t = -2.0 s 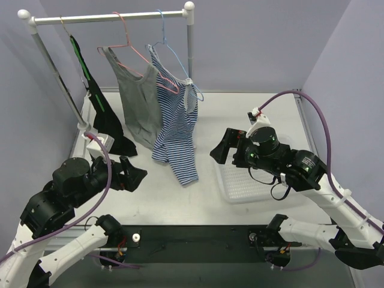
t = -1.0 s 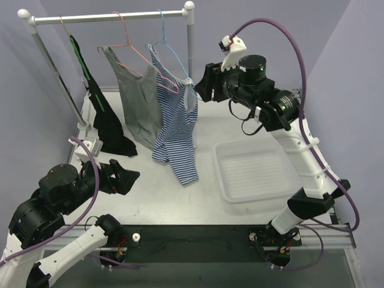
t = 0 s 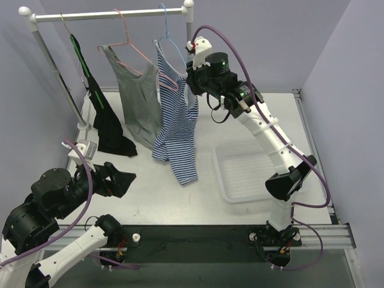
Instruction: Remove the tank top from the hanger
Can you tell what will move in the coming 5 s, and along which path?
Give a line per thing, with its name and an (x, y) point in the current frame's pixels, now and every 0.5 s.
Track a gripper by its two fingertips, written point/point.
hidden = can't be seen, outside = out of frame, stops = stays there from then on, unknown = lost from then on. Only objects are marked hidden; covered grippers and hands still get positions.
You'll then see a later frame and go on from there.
blue-and-white striped tank top: (176, 121) (172, 105) (180, 114) (187, 141) (181, 159) (167, 165) (160, 171) (157, 173) (150, 174) (141, 176) (138, 177)
blue wire hanger: (173, 55) (170, 41) (187, 58) (199, 108) (181, 146) (156, 153) (148, 156) (146, 157) (139, 159) (130, 159) (126, 160)
gray tank top: (139, 103) (133, 97) (136, 98) (140, 104) (142, 105) (145, 107) stops
robot's left gripper: (115, 169)/(135, 175) (111, 169)/(131, 176) (112, 166)/(133, 174) (115, 156)/(136, 165) (125, 141)/(145, 149) (135, 135)/(150, 142) (140, 134)/(149, 138) (142, 135)/(142, 135) (131, 135)/(131, 135) (122, 134)/(122, 134) (116, 135)/(116, 135)
robot's right gripper: (187, 80)/(187, 80) (185, 72)/(186, 71) (204, 90)/(205, 89) (220, 143)/(220, 143) (207, 177)/(208, 176) (184, 182)/(184, 182) (180, 187)/(180, 186) (178, 189)/(184, 180) (188, 169)/(199, 162) (168, 170)/(176, 167) (161, 165)/(169, 165)

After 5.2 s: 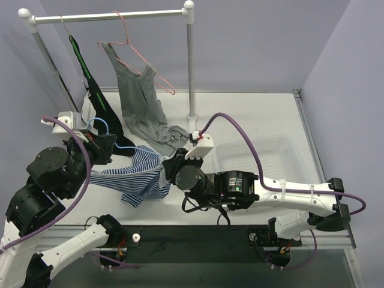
blue-and-white striped tank top: (137, 177) (141, 177) (146, 176) (131, 180) (126, 183) (131, 185) (129, 192) (134, 182) (159, 164) (204, 139) (245, 131)
blue wire hanger: (125, 160) (125, 160) (125, 155) (127, 175) (129, 200) (129, 225) (124, 230) (126, 229) (125, 223) (124, 212) (124, 205)
robot's left gripper: (114, 135)/(114, 135) (111, 136)/(111, 136) (108, 132)/(109, 132) (113, 142)/(113, 142) (122, 176)/(122, 177) (124, 201)/(124, 202) (117, 210)/(117, 210) (117, 211)/(117, 211) (116, 209)/(116, 209) (114, 188)/(114, 188) (113, 182)/(113, 182)
robot's right gripper: (165, 162)/(167, 162) (183, 159)/(183, 159) (203, 167)/(203, 167) (188, 181)/(198, 175) (192, 172)/(203, 158) (154, 180)/(157, 160) (123, 184)/(121, 165) (123, 172)/(123, 172) (162, 134)/(162, 134) (202, 90)/(202, 90) (263, 71)/(263, 71)

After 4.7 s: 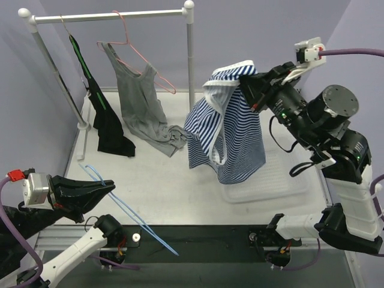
blue-and-white striped tank top: (227, 125) (262, 137) (257, 154) (252, 170) (250, 174) stops
blue wire hanger: (124, 206) (125, 204) (125, 203) (126, 200) (127, 194) (127, 189) (128, 184) (131, 184) (131, 184) (145, 166) (180, 143)
robot's left gripper: (113, 183)/(113, 183) (113, 181)/(113, 181) (115, 180)/(115, 180) (119, 177)/(119, 177) (119, 172)/(120, 172) (116, 166)/(116, 166) (118, 162)/(119, 162) (120, 161)/(120, 161) (120, 160)/(120, 160) (112, 158)/(125, 164) (105, 157)/(125, 170)
robot's right gripper: (236, 75)/(236, 75) (276, 79)/(276, 79) (269, 104)/(269, 104) (269, 150)/(269, 150) (265, 164)/(265, 164) (252, 151)/(270, 157) (210, 170)/(219, 164) (179, 199)/(186, 189) (170, 205)/(175, 198) (180, 195)/(180, 195) (222, 183)/(222, 183)

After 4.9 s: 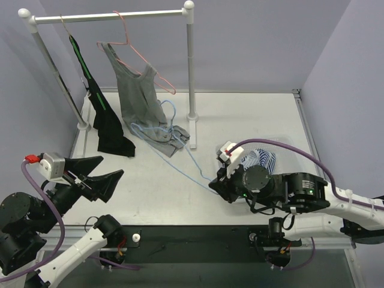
blue wire hanger: (172, 146) (206, 131) (203, 104) (189, 67) (180, 55) (168, 53) (166, 52) (168, 52) stops
pink wire hanger: (134, 56) (134, 56) (134, 56) (134, 56) (134, 56) (134, 56) (134, 56) (134, 56) (134, 56) (133, 54) (129, 49)
robot's left gripper: (102, 157)/(122, 170) (117, 161)/(137, 172) (125, 168)/(144, 179) (122, 170)/(141, 181) stops
robot's right gripper: (209, 184)/(210, 184) (239, 175)/(239, 175) (229, 145)/(230, 145) (213, 104)/(213, 104) (201, 87)/(202, 87) (194, 90)/(204, 85) (177, 93)/(193, 82) (162, 97)/(176, 85) (160, 99)/(169, 91) (162, 94)/(163, 93) (156, 87)/(157, 87)

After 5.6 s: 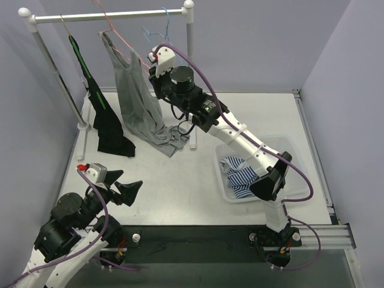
gray tank top: (143, 106) (144, 107) (144, 108) (144, 109) (144, 109) (144, 112) (149, 121) (153, 135) (155, 143) (154, 144) (153, 148)
pink wire hanger: (123, 43) (124, 44) (123, 46) (122, 47) (121, 47) (121, 51) (129, 70) (138, 104) (145, 118) (143, 122) (143, 128)
robot's left gripper: (123, 171)/(142, 181) (123, 171)/(142, 181) (123, 171)/(142, 181) (123, 171)/(142, 181) (123, 171)/(142, 181) (122, 170)/(141, 180) (102, 143)/(123, 150) (115, 107)/(135, 108) (116, 96)/(137, 96) (122, 95)/(129, 95) (126, 101)/(128, 101)
robot's right gripper: (150, 77)/(150, 77) (149, 78)/(150, 78) (149, 78)/(149, 77) (147, 79)/(147, 79) (146, 75)/(146, 75) (148, 78)/(149, 78) (159, 100)/(160, 100) (177, 135)/(177, 135) (183, 142)/(184, 142) (183, 147)/(183, 146) (189, 152)/(201, 141)

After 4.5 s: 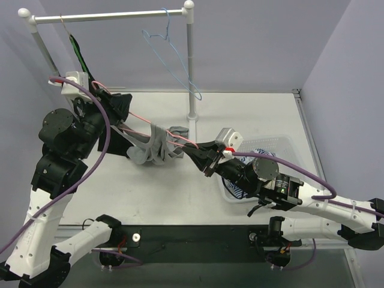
gray tank top: (154, 144) (153, 148) (150, 153) (146, 156) (145, 157) (145, 156) (151, 158) (156, 164) (160, 168) stops
pink wire hanger: (143, 122) (144, 127) (136, 139) (134, 142) (132, 143) (129, 148) (129, 149) (136, 169) (141, 190) (138, 207) (136, 211)
robot's left gripper: (120, 95)/(130, 95) (126, 100)/(128, 100) (119, 112)/(120, 112) (118, 119)/(120, 119) (115, 120)/(117, 120) (110, 124)/(111, 124) (109, 125)/(111, 125) (121, 134)/(123, 135) (141, 155)/(142, 157) (138, 167)/(138, 170) (134, 170)/(134, 173)
robot's right gripper: (183, 147)/(183, 146) (188, 152)/(199, 141) (187, 150)/(200, 141) (147, 157)/(159, 150) (147, 146)/(153, 143) (163, 140)/(163, 140) (201, 150)/(201, 150) (204, 158)/(205, 158) (182, 177)/(195, 164) (165, 181)/(172, 158) (145, 186)/(149, 164)

